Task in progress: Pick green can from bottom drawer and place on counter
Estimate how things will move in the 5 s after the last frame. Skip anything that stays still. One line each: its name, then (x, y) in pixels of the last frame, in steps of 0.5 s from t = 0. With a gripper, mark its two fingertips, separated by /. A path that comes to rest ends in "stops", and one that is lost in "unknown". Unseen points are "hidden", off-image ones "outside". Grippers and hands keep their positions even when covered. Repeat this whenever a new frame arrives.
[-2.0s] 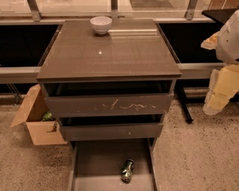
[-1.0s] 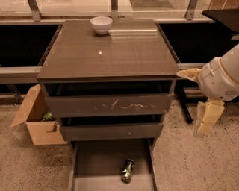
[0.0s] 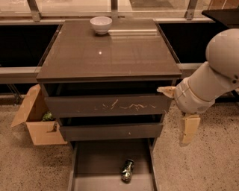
robot gripper with yellow fingers: (157, 90)/(183, 145) (147, 101)/(174, 152) (141, 107)/(168, 155) (136, 113)/(162, 159) (126, 124)/(153, 164) (118, 131)/(145, 168) (114, 134)/(141, 170) (112, 138)/(139, 173) (111, 145)/(137, 176) (110, 150)/(136, 180) (112, 153)/(138, 182)

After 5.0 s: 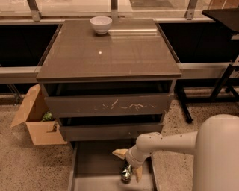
green can: (127, 171) (127, 171) (127, 171) (127, 171) (127, 171) (127, 171) (127, 171) (126, 170) (122, 169) (123, 169) (130, 167)
robot gripper with yellow fingers: (112, 153)/(138, 182) (117, 155)/(143, 182) (120, 155)/(145, 180) (121, 153)/(145, 177) (120, 152)/(145, 175) (119, 152)/(143, 175) (117, 153)/(140, 174) (117, 160)/(132, 173) (117, 163)/(127, 172) (118, 164)/(128, 172) (125, 162)/(134, 171)

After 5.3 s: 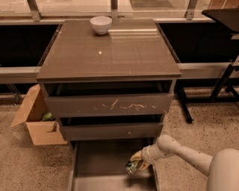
green can: (134, 165) (135, 163) (137, 156) (138, 153) (139, 150) (141, 143) (142, 137) (144, 131) (148, 117) (152, 104) (155, 96)
robot gripper with yellow fingers: (130, 160)/(139, 170) (131, 158)/(140, 168) (133, 150)/(140, 160) (135, 147)/(142, 158) (136, 143)/(143, 154) (138, 135)/(145, 148) (140, 130)/(146, 143) (142, 124)/(148, 137) (146, 110)/(152, 124) (150, 95)/(156, 110) (152, 87)/(159, 102)

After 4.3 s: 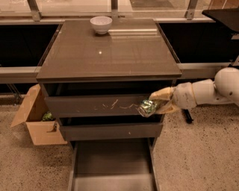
green can: (152, 106) (154, 98) (156, 90) (160, 79) (161, 70) (159, 63) (158, 53) (155, 45) (148, 43) (142, 43) (136, 43)
robot gripper with yellow fingers: (149, 98)/(155, 113) (152, 90)/(158, 105) (154, 81)/(161, 97) (157, 70)/(165, 86) (158, 61)/(166, 78) (158, 54)/(164, 72) (157, 43)/(163, 62) (155, 34)/(159, 54) (148, 33)/(152, 53) (142, 33)/(144, 52) (136, 34)/(137, 51)

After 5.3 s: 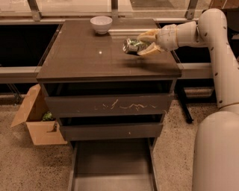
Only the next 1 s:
robot gripper with yellow fingers: (137, 38)/(138, 54) (140, 38)/(141, 57) (146, 32)/(144, 62)

